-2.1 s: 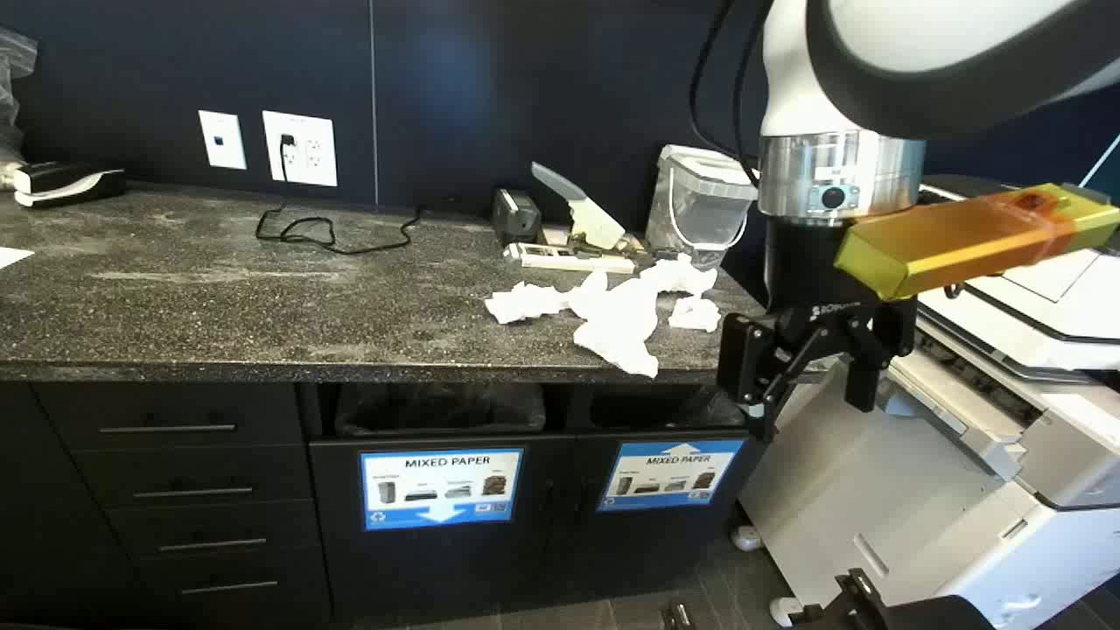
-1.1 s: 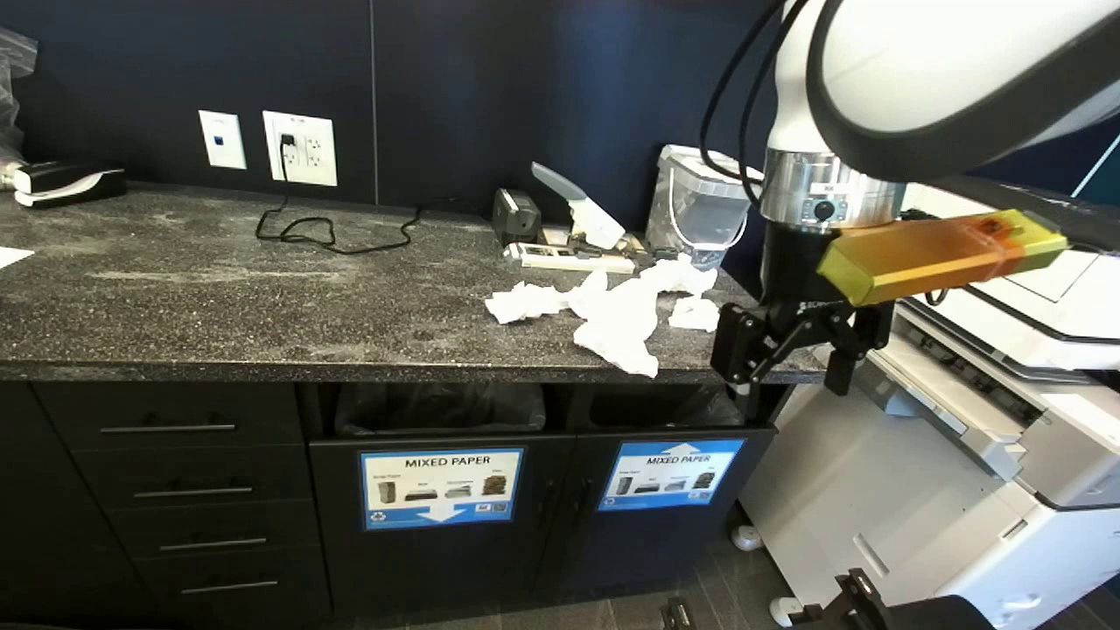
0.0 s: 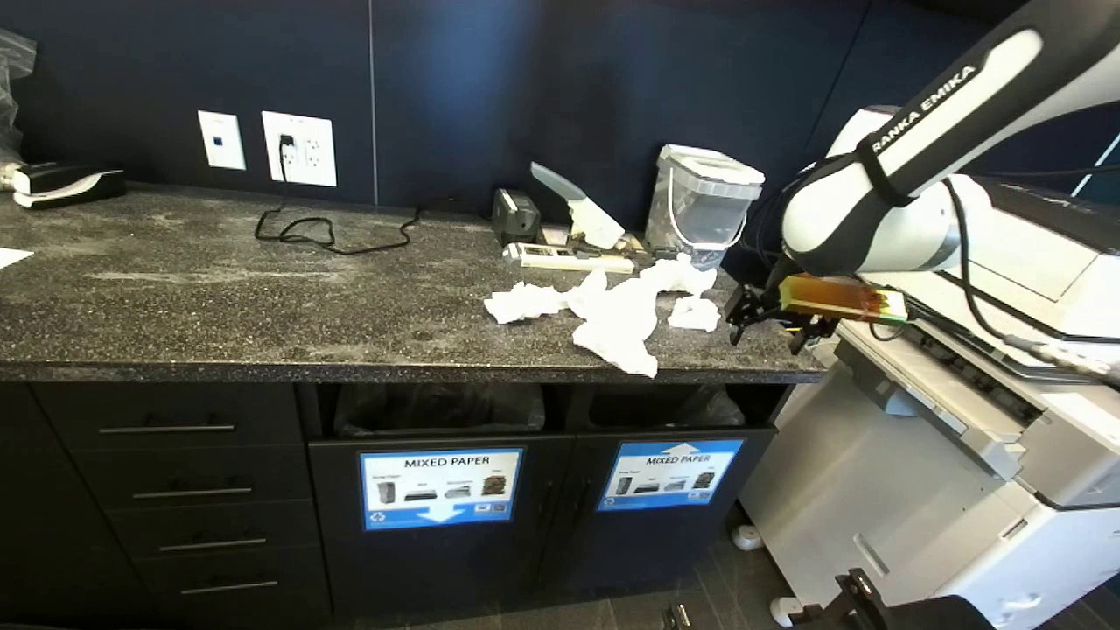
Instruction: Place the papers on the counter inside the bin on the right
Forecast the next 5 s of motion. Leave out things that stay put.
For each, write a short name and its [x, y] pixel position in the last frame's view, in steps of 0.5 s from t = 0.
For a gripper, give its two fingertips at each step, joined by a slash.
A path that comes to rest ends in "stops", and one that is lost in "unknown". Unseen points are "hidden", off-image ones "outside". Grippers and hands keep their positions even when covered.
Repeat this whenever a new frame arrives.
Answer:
small crumpled white paper: [695, 313] [695, 313] [695, 313] [695, 313] [695, 313] [698, 313] [700, 314] [705, 320] [721, 346] [738, 372] [755, 409]
gripper: [791, 348]/[736, 341] [748, 335]/[701, 323] [729, 316]/[687, 304] [718, 311]/[678, 300] [714, 318]/[674, 309] [707, 320]/[685, 316] [698, 321]/[691, 321] [699, 328]/[692, 328] [711, 350]/[704, 350] [727, 385]/[720, 385] [745, 418]/[738, 418]

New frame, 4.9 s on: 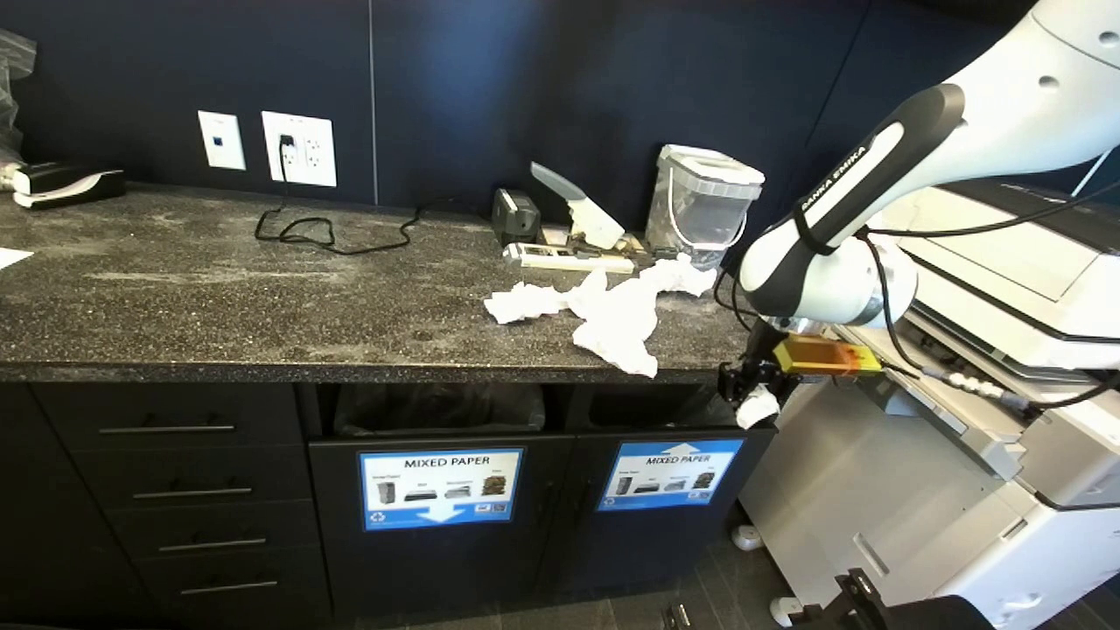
small crumpled white paper: [758, 406] [740, 431] [708, 442] [693, 439] [688, 431] [681, 423] [675, 418] [668, 414] [663, 413] hidden hidden
gripper: [744, 415]/[737, 415] [728, 434]/[720, 434] [695, 446]/[687, 446] [690, 448]/[683, 447] [688, 421]/[681, 420] [682, 415]/[677, 413] [677, 403]/[672, 402] [671, 400]/[665, 398] [681, 403]/[655, 394] stops

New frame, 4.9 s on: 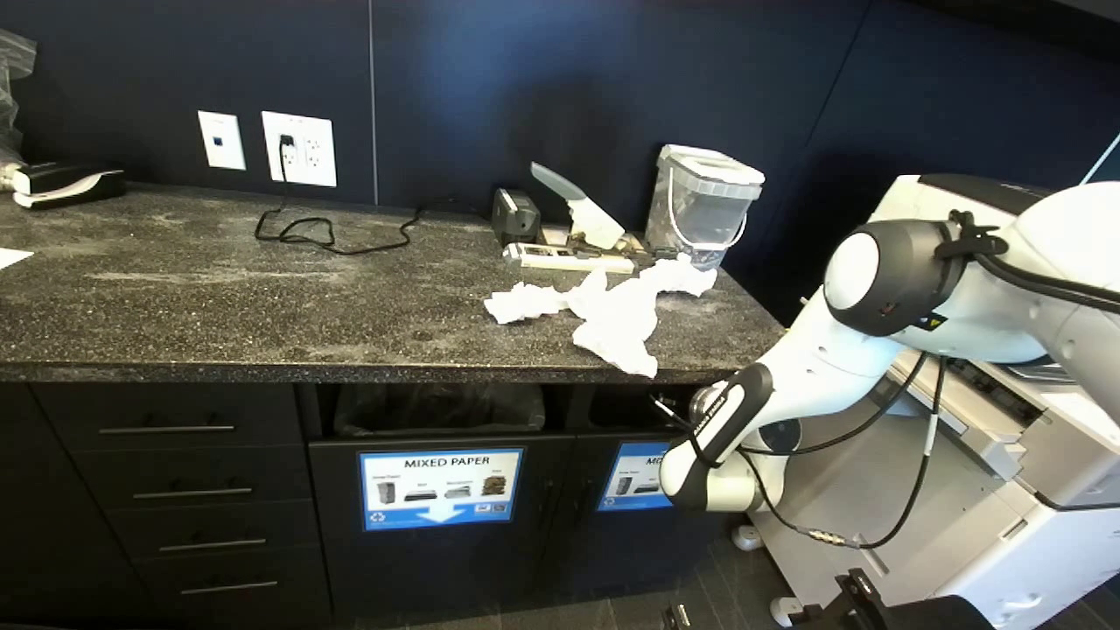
gripper: [684, 404]/[648, 397] [696, 411]/[658, 407] [700, 408]/[660, 410] [697, 368]/[662, 382] [674, 306]/[641, 325] [650, 290]/[622, 313] [654, 299]/[629, 321] [645, 315]/[619, 333] [646, 323]/[618, 342] [647, 332]/[616, 350] [640, 338]/[609, 356]

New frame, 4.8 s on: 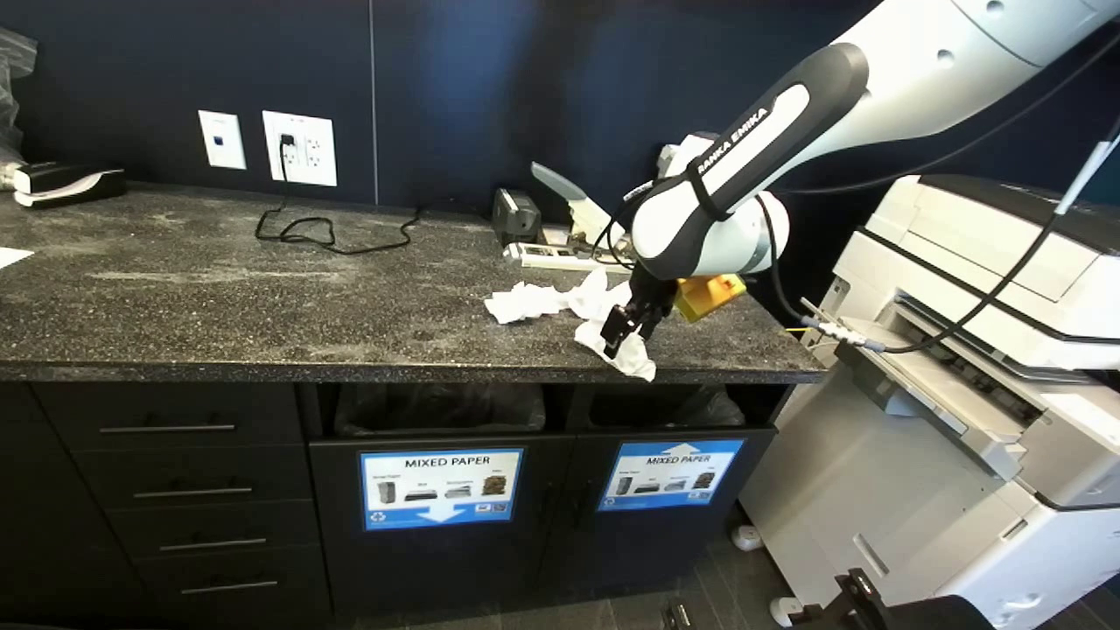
large crumpled white paper: [616, 348] [612, 350] [611, 350] [633, 357] [655, 365] [671, 397] [687, 433] [686, 444] [672, 426] [665, 415] [663, 413]
gripper: [642, 336]/[611, 354] [637, 344]/[606, 361] [628, 352]/[615, 359] [631, 354]/[627, 356] [664, 365]/[659, 368] [707, 417]/[702, 419] [715, 443]/[709, 445] [702, 458]/[695, 458] [686, 425]/[679, 424] [675, 419]/[668, 418] [672, 414]/[665, 412]

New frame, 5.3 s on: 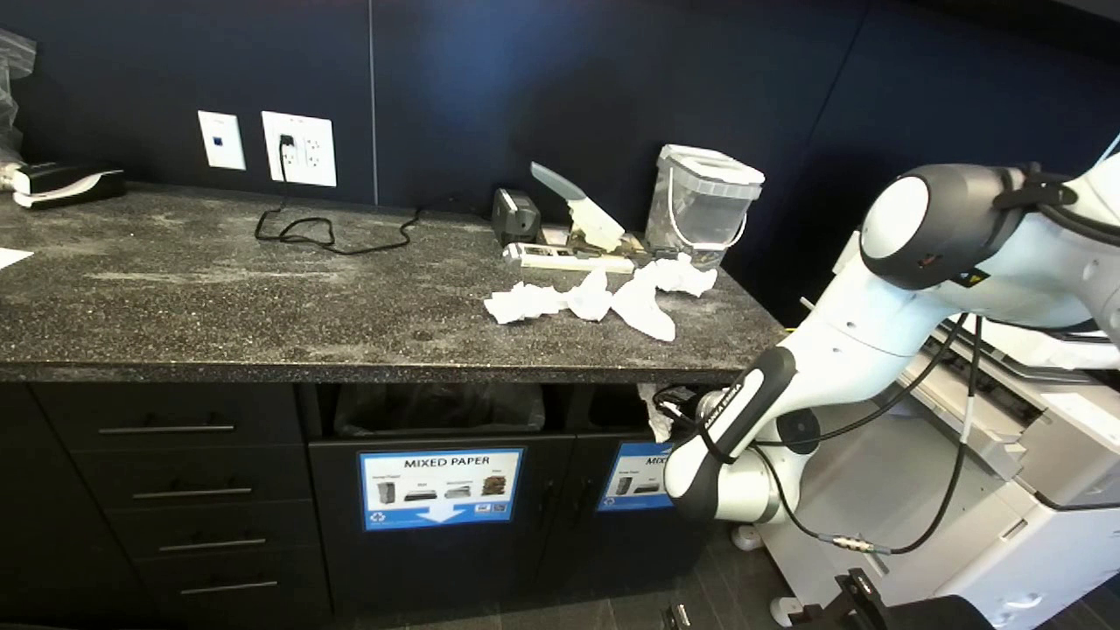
gripper: [667, 412]/[661, 410] [660, 402]/[654, 400] [662, 403]/[644, 396] [672, 403]/[637, 392] [686, 396]/[649, 390] [699, 399]/[661, 399] [726, 400]/[686, 409] [757, 325]/[719, 341] [744, 278]/[709, 296] [731, 265]/[701, 284] [727, 266]/[703, 287]

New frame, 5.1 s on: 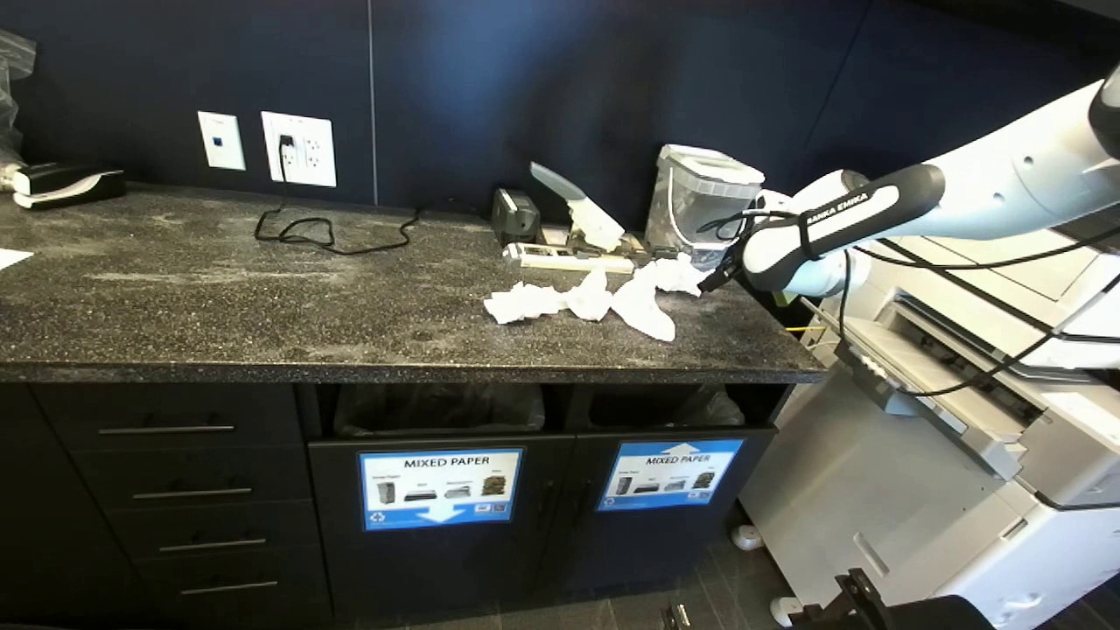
crumpled white paper: [679, 277] [679, 277] [679, 277] [682, 277] [679, 277] [679, 277] [679, 277] [687, 280] [696, 286] [718, 308] [735, 324]
gripper: [725, 266]/[701, 287] [715, 260]/[695, 283] [704, 260]/[688, 284] [694, 263]/[680, 287] [687, 267]/[674, 291] [686, 272]/[673, 295] [681, 279]/[675, 290] [685, 287]/[683, 290] [697, 295]/[696, 298] [717, 315]/[714, 318] [736, 346]/[732, 347]

